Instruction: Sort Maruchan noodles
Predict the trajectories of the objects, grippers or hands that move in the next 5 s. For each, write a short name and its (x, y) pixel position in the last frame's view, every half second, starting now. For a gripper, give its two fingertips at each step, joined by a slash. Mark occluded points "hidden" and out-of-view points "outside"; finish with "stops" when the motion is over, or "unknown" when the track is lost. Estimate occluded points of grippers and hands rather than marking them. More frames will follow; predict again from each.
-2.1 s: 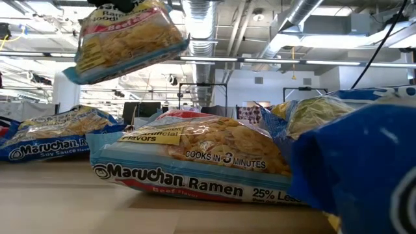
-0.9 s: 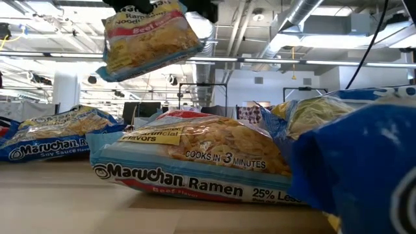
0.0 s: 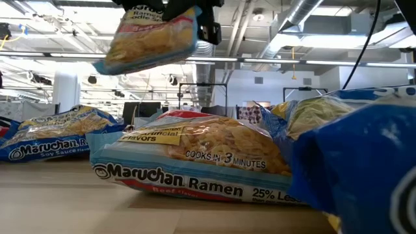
light blue beef ramen packet: (151, 38) (157, 43) (174, 57) (196, 76) (213, 87) (221, 93) (221, 100) (220, 109) (218, 115) (220, 117) (220, 118)
robot's left gripper: (164, 5)/(164, 5) outside (174, 1)/outside (177, 14)/(177, 6) (174, 24)/(175, 18) (173, 32)/(175, 26) (172, 35)/(174, 30) stops
robot's right gripper: (167, 23)/(171, 34) (168, 25)/(169, 29) (181, 41)/(182, 43) (203, 61)/(203, 62) (216, 76)/(216, 76) (224, 84)/(224, 84) (226, 92)/(225, 92) (224, 100)/(224, 100) (222, 109)/(222, 109) stops

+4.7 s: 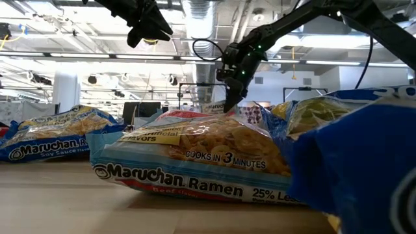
robot's left gripper: (170, 38)/(172, 33) (170, 38)/(172, 33) (170, 38)/(172, 34) (170, 38)/(172, 34) (169, 40)/(171, 36) (158, 27)/(160, 22) (140, 21)/(140, 15) (137, 26)/(137, 21) (136, 23)/(136, 17) (137, 26)/(136, 21) (136, 27)/(137, 21)
robot's right gripper: (224, 111)/(225, 111) (222, 115)/(223, 115) (225, 119)/(226, 119) (229, 116)/(232, 116) (232, 94)/(236, 94) (244, 82)/(249, 86) (262, 69)/(265, 76) (280, 67)/(285, 72) (310, 87)/(313, 88) (332, 78)/(339, 80) (357, 106)/(373, 107)

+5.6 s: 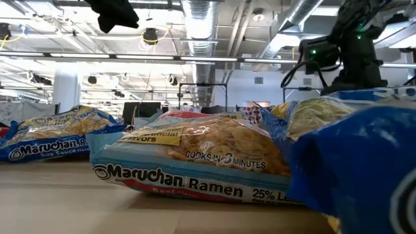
red ramen packet: hidden hidden hidden hidden (324, 112) (293, 84) (272, 73) (254, 66) (241, 69) (224, 68) (214, 67)
robot's left gripper: (138, 25)/(139, 20) (138, 27)/(139, 22) (138, 28)/(138, 23) (137, 30)/(138, 26) (140, 40)/(142, 34) (162, 48)/(168, 36) (184, 54)/(190, 40) (197, 58)/(202, 42) (202, 58)/(208, 42) (198, 64)/(204, 48) (194, 69)/(201, 54)
robot's right gripper: (365, 138)/(383, 137) (365, 149)/(382, 149) (371, 149)/(372, 149) (362, 129)/(362, 129) (343, 107)/(343, 107) (292, 79)/(292, 79) (268, 66)/(268, 66) (255, 58)/(255, 58) (242, 69)/(242, 69) (223, 68)/(223, 68) (219, 64)/(219, 64)

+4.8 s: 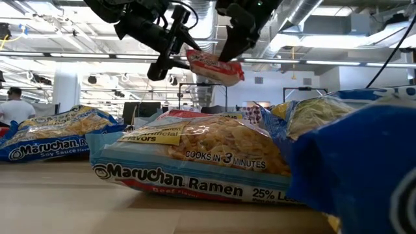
red ramen packet: (214, 68) (214, 66) (207, 60) (207, 63) (205, 68) (198, 73) (178, 81) (176, 90) (174, 100) (173, 106) (173, 106)
robot's left gripper: (197, 66)/(204, 51) (193, 72)/(200, 56) (195, 65)/(202, 49) (199, 60)/(201, 54) (199, 61)/(201, 56) (188, 64)/(190, 60) (169, 71)/(171, 69) (160, 91)/(162, 89) (161, 96)/(162, 95) (164, 104)/(165, 103) (163, 105)/(165, 105)
robot's right gripper: (218, 63)/(218, 63) (219, 63)/(219, 63) (213, 58)/(213, 58) (212, 57)/(213, 58) (213, 58)/(215, 60) (226, 60)/(229, 61) (236, 69)/(237, 68) (240, 73)/(242, 72) (242, 74)/(245, 74) stops

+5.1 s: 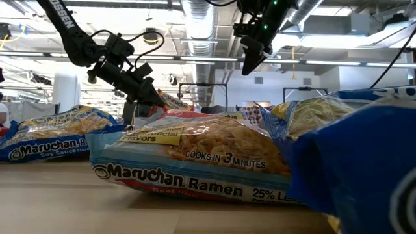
red ramen packet: (173, 107) (170, 114) (170, 118) stops
robot's left gripper: (163, 105)/(165, 105) (167, 114)/(168, 113) (163, 120)/(165, 119) (159, 119)/(165, 117) (158, 93)/(164, 89) (162, 57)/(166, 46) (175, 39)/(174, 23) outside outside outside (164, 2)/outside
robot's right gripper: (242, 74)/(245, 74) (242, 74)/(245, 74) (241, 74)/(244, 74) (242, 74)/(244, 74) (243, 75)/(247, 75) (238, 71)/(242, 75) (239, 54)/(242, 67) (256, 70)/(261, 83) (233, 70)/(236, 81) (224, 80)/(227, 87) (222, 115)/(224, 119)

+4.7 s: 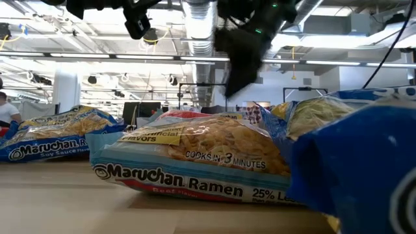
robot's left gripper: outside (164, 5)/outside (165, 6)/outside (165, 6)/outside (165, 8)/outside (165, 8)/outside (165, 9)/outside (164, 15)/outside stops
robot's right gripper: (223, 96)/(226, 101) (224, 125)/(226, 128) (233, 140)/(235, 142) (235, 140)/(235, 140) (233, 121)/(233, 121) (235, 119)/(235, 119) (240, 114)/(244, 117) (250, 105)/(255, 110) (244, 113)/(250, 119) (238, 113)/(244, 119) (236, 122)/(243, 126)

